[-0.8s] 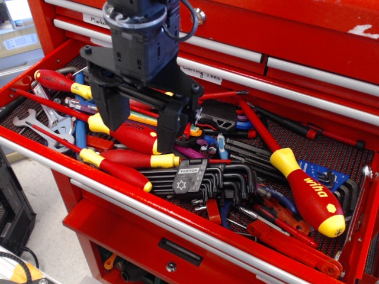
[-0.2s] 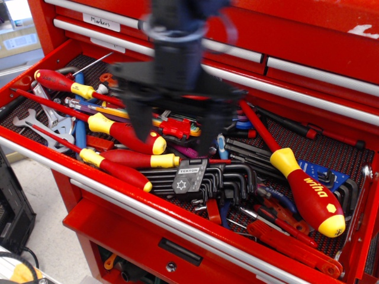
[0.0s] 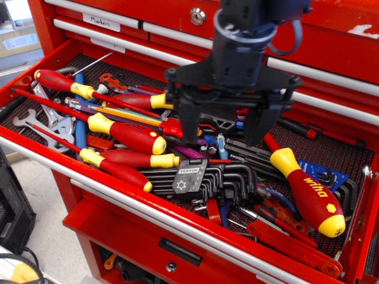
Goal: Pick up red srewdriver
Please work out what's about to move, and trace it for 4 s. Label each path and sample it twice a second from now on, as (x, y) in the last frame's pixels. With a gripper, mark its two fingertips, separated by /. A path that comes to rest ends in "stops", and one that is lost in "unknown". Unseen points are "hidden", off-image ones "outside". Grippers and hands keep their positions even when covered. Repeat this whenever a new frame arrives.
large red and yellow screwdriver: (301, 182) (301, 182) (301, 182) (301, 182) (301, 182) (296, 182) (287, 183) (279, 175) (273, 135)
black robot gripper: (189, 142)/(251, 144) (244, 145)/(297, 140) (278, 153)/(325, 145) (284, 172)/(327, 163) (280, 186)/(323, 176) (273, 192)/(312, 180) (266, 193)/(298, 180) (259, 185)/(286, 172) (249, 142)/(281, 128)

